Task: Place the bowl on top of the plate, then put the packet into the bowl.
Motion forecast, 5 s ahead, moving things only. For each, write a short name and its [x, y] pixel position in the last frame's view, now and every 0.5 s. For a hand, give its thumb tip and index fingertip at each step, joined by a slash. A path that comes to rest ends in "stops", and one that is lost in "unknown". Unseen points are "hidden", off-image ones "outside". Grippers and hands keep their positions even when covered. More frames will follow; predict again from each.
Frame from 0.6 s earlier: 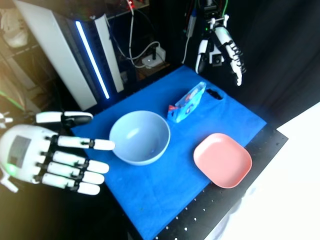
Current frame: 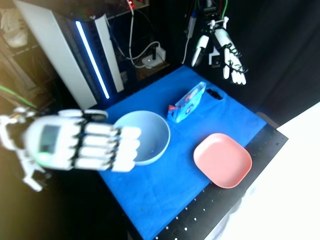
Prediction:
light blue bowl: [140, 138] [145, 139] [150, 140] [152, 144] [148, 153] [159, 157] [197, 145] [223, 141] [233, 147] [239, 152] [237, 153]
left robot hand: [107, 116]/[140, 133] [118, 120]/[145, 132] [130, 124]/[150, 131] [137, 127]/[154, 131] [137, 129]/[156, 133] [151, 129]/[169, 131] [187, 124]/[205, 125] [209, 125]/[226, 125] [216, 128]/[233, 128] [215, 125]/[237, 125] [204, 111]/[239, 112]

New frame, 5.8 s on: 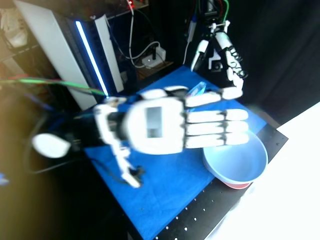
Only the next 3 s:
blue wipes packet: [187, 103] [187, 103] [189, 104] [208, 90] [229, 116] [238, 138] [236, 144]
left robot hand: [188, 90]/[242, 91] [141, 91]/[179, 103] [129, 92]/[161, 110] [129, 97]/[158, 116] [130, 102]/[157, 121] [130, 102]/[158, 122] [126, 103]/[152, 122]
right robot hand: [192, 71]/[230, 80] [176, 81]/[205, 101] [187, 94]/[201, 107] [207, 74]/[211, 92] [228, 103]/[246, 118] [223, 121]/[264, 148] [214, 91]/[265, 108]

